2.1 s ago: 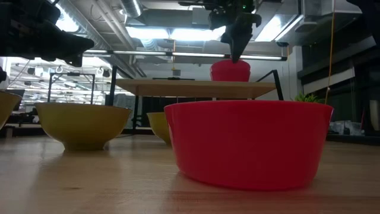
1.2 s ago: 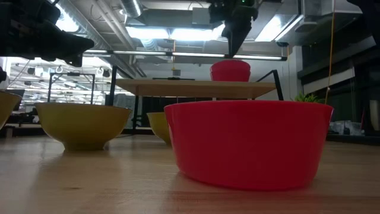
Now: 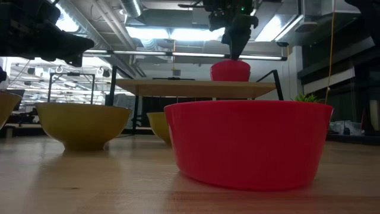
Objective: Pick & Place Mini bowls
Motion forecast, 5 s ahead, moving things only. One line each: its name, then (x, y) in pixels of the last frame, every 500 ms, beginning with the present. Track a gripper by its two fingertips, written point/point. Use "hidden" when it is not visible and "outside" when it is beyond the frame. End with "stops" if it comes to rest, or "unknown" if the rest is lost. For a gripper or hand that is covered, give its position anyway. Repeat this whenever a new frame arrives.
red plastic bowl: (248, 144) (248, 144) (248, 144) (248, 144) (248, 144) (248, 144) (248, 144) (248, 144) (248, 144) (243, 138) (229, 125)
robot's right gripper: (231, 65)/(231, 65) (232, 62)/(232, 62) (231, 61)/(231, 61) (231, 67)/(231, 67) (230, 55)/(230, 55) (244, 23)/(241, 26) outside/(260, 2) outside (309, 6)/(267, 24) (340, 72)/(277, 80) (279, 143)/(237, 129)

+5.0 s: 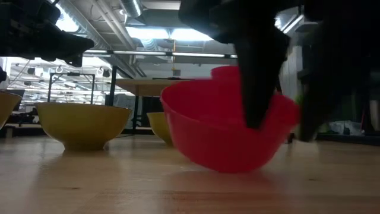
red plastic bowl: (229, 125) (226, 134) (224, 138) (224, 138) (224, 138) (224, 138) (223, 137) (222, 134) (224, 136) (208, 81) (193, 26)
robot's right gripper: (279, 143)/(237, 129) (251, 130)/(221, 114) (221, 115)/(206, 101) (225, 120)/(218, 109) (227, 133)/(220, 120) (228, 150)/(219, 134) (216, 150)/(213, 135) (213, 142)/(213, 141) (217, 145)/(217, 145) (208, 116)/(208, 116) (187, 1)/(187, 2)

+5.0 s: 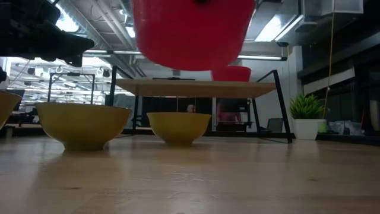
red plastic bowl: (193, 26) (196, 19) (199, 12) (202, 5) (212, 21) (221, 36) (230, 51) (232, 53) (235, 56) (234, 58) (233, 59)
robot's right gripper: (187, 1)/(187, 2) outside outside outside (214, 11)/(214, 11) (222, 35)/(222, 35) (227, 50)/(227, 50) (234, 52)/(234, 52) (233, 54)/(233, 54) (233, 55)/(233, 55) (232, 59)/(232, 59)

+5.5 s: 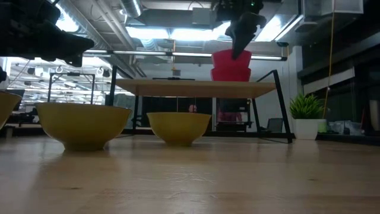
red plastic bowl: (232, 61) (230, 63) (230, 63) (231, 64) (231, 67) (231, 67) (231, 67) (231, 69) (230, 71) stops
robot's right gripper: (231, 60)/(231, 60) (230, 62)/(230, 62) (230, 62)/(230, 62) (230, 62)/(230, 62) (231, 63)/(230, 63) (230, 57)/(229, 56) (231, 52)/(231, 52) (232, 58)/(232, 58) (234, 57)/(234, 57) (237, 57)/(237, 57) (229, 38)/(229, 38)

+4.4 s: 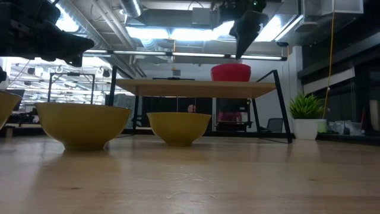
robot's right gripper: (236, 60)/(236, 60) (232, 44)/(232, 44) (221, 13)/(221, 13) (228, 16)/(227, 16) (237, 63)/(236, 63) (263, 83)/(262, 83) (301, 79)/(300, 79) (298, 73)/(297, 74) (295, 92)/(294, 93) (295, 71)/(294, 71) (296, 62)/(296, 62)

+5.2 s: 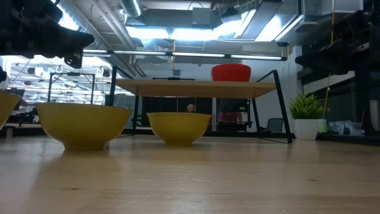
yellow bowl: (83, 125) (83, 125) (83, 125) (83, 125) (83, 125) (83, 125) (83, 125) (83, 125) (84, 125) (88, 125) (99, 124)
robot's left gripper: (93, 39)/(92, 38) (80, 9)/(79, 8) (98, 28)/(96, 26) (115, 35)/(113, 34) (121, 12)/(119, 11) (108, 48)/(106, 47) (107, 77)/(100, 71) (98, 101)/(89, 95) (95, 114)/(88, 111) (92, 120)/(89, 119) (91, 117)/(90, 117)

